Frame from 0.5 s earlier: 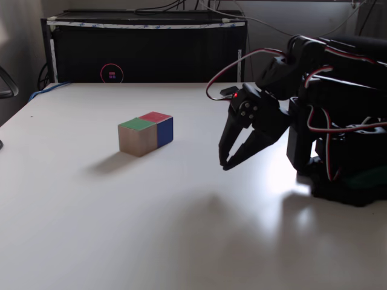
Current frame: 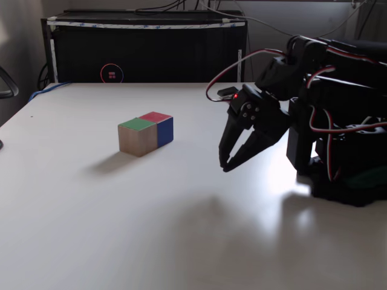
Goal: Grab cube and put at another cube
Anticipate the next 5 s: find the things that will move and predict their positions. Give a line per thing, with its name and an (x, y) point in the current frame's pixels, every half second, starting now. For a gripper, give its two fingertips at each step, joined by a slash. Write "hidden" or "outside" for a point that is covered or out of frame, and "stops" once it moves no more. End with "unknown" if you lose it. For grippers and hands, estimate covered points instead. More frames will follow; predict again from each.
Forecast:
wooden cube with green top: (138, 137) (138, 137) (138, 137) (138, 137) (138, 137) (138, 136) (137, 135) (135, 130) (132, 116) (135, 92) (149, 83)
gripper: (226, 171)/(226, 171) (199, 142)/(189, 132) (158, 96)/(127, 72) (147, 121)/(115, 107) (144, 126)/(116, 115) (147, 140)/(118, 131) (148, 144)/(127, 138) (146, 139)/(130, 134) (142, 127)/(125, 121) (142, 97)/(124, 89) (160, 92)/(144, 85)

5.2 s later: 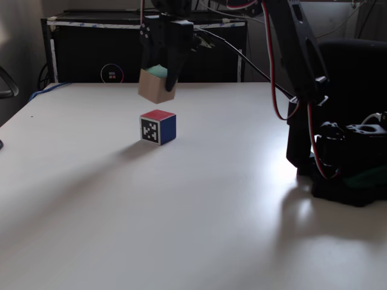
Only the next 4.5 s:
wooden cube with green top: (157, 84) (157, 89) (158, 94) (158, 98) (158, 100) stops
gripper: (166, 92)/(150, 85) (170, 94)/(154, 88) (169, 104)/(153, 99) (168, 105)/(151, 100) (167, 104)/(147, 97) (171, 91)/(145, 82) (208, 19)/outside (216, 63)/(214, 60) (209, 156)/(209, 156) (224, 165)/(224, 165)

